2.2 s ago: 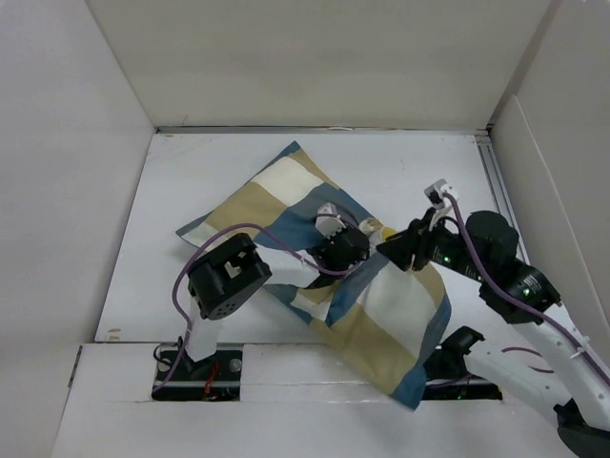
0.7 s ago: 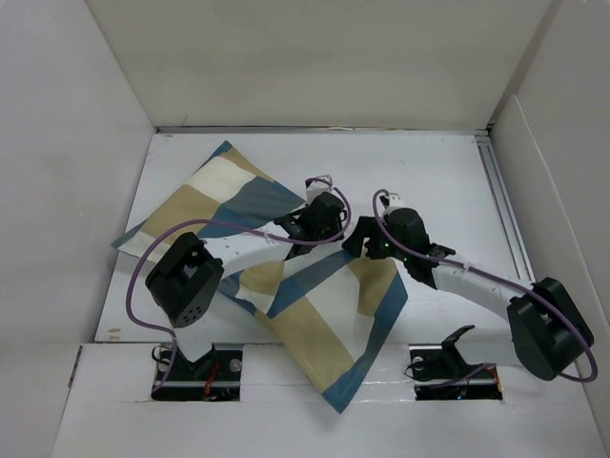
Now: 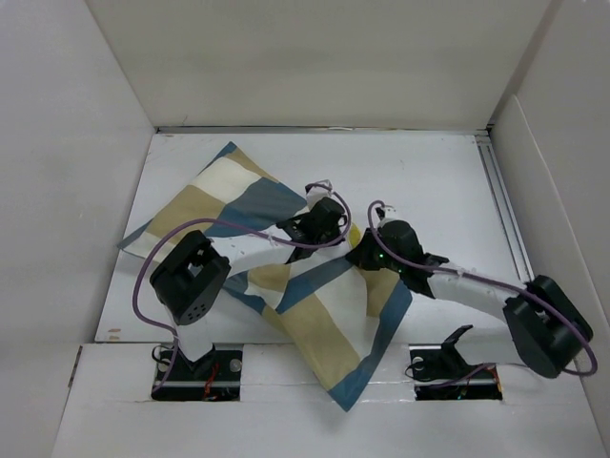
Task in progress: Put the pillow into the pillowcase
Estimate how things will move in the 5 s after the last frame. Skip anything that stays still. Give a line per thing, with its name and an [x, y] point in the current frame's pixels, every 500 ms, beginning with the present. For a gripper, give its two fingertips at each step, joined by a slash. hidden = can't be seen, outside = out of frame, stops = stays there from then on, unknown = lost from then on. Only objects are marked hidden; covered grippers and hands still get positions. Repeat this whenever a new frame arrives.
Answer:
blue, tan and cream checked pillowcase: [273, 267] [305, 274] [299, 281] [292, 288] [291, 291] [291, 291] [291, 291] [292, 290] [290, 290] [276, 297] [271, 297]
white and yellow pillow: [265, 243] [286, 251] hidden hidden hidden hidden hidden hidden hidden hidden hidden
robot's left gripper: [337, 234]/[339, 234] [357, 242]/[358, 242] [359, 251]/[360, 250] [311, 244]/[346, 238] [279, 239]/[317, 232] [306, 250]/[341, 253] [324, 251]/[325, 251] [333, 238]/[335, 238] [341, 235]/[343, 235] [352, 210]/[354, 210] [314, 232]/[341, 233]
robot's right gripper: [349, 254]/[349, 254] [380, 245]/[380, 245] [383, 230]/[383, 230] [375, 220]/[405, 214] [340, 255]/[364, 249] [356, 240]/[381, 236] [360, 249]/[388, 248] [361, 248]/[361, 248] [332, 247]/[332, 247] [310, 260]/[310, 260] [328, 256]/[352, 250]

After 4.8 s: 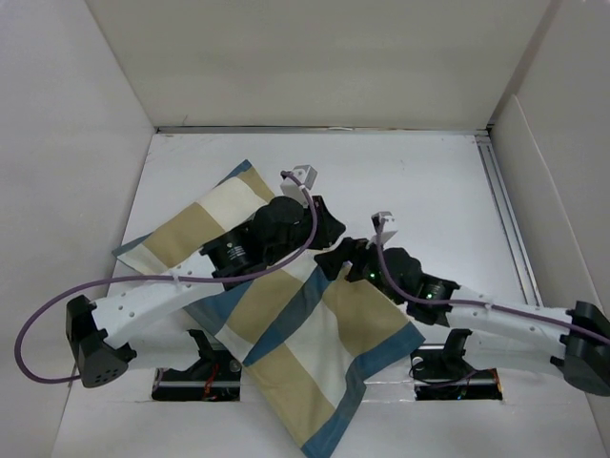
blue, tan and cream checked pillowcase: [271, 297] [271, 297] [271, 297] [271, 297] [268, 300] [300, 297] [309, 296] [309, 296] [309, 296] [309, 296] [306, 257]
robot's left gripper: [338, 225]/[343, 225] [304, 262]/[337, 265] [310, 275]/[311, 275] [241, 266]/[269, 245] [241, 288]/[265, 263] [279, 258]/[309, 244] [292, 208]/[323, 197] [228, 188]/[249, 167] [213, 190]/[228, 168] [218, 194]/[232, 173] [228, 177]/[229, 176]
robot's right gripper: [315, 254]/[341, 250] [333, 256]/[360, 250] [331, 250]/[358, 244] [290, 184]/[313, 179] [258, 218]/[266, 216] [339, 211]/[340, 211] [371, 186]/[391, 191] [357, 173]/[371, 182] [357, 177]/[357, 177] stops

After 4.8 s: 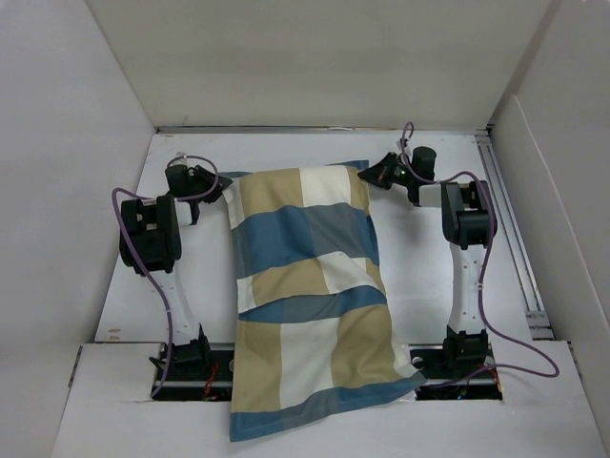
blue, tan and cream checked pillowcase: [309, 296] [302, 217] [304, 154] [328, 139] [336, 146] [329, 135] [331, 191] [359, 160] [399, 112] [396, 181] [383, 225]
robot's left gripper: [227, 183]/[229, 180] [224, 139]/[224, 139] outside outside [146, 8]/[147, 8] [132, 27]/[133, 28] outside outside outside [129, 81]/[164, 81] [173, 141]/[194, 133]
robot's right gripper: [357, 176]/[357, 176] [362, 145]/[362, 145] [485, 31]/[485, 31] [508, 26]/[508, 26] [518, 38]/[518, 38] [525, 63]/[525, 63] [516, 18]/[516, 18] outside [486, 10]/[486, 10] [255, 285]/[258, 263] [383, 164]/[411, 165]

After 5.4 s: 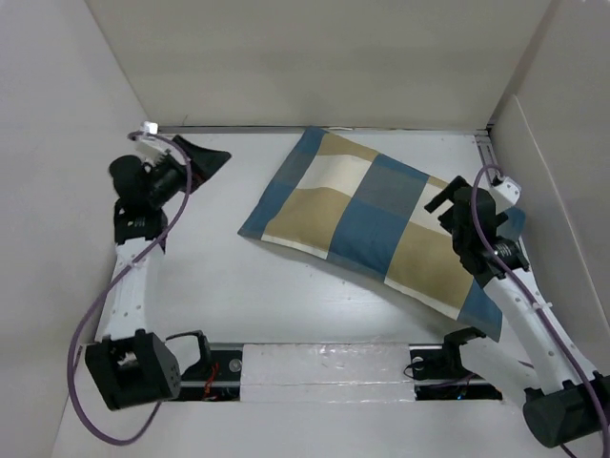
blue, tan and cream checked pillowcase: [383, 225] [370, 213] [349, 209] [323, 211] [321, 212] [319, 210] [317, 207] stops
robot's left gripper: [212, 166]/[229, 153] [323, 165]/[352, 158] [266, 194]/[297, 184] [261, 197]/[292, 186] [261, 210]/[291, 199] [234, 191]/[266, 174] [247, 221]/[274, 204] [227, 207]/[253, 185] [209, 186]/[241, 165] [112, 247]/[143, 240] [123, 262]/[155, 246]
robot's right gripper: [438, 197]/[465, 219] [456, 223]/[478, 248] [375, 195]/[402, 204] [382, 182]/[411, 192] [409, 206]/[432, 223] [381, 178]/[410, 188] [367, 213]/[392, 223] [392, 190]/[417, 204] [398, 179]/[430, 185] [501, 254]/[529, 246] [515, 267]/[546, 267]

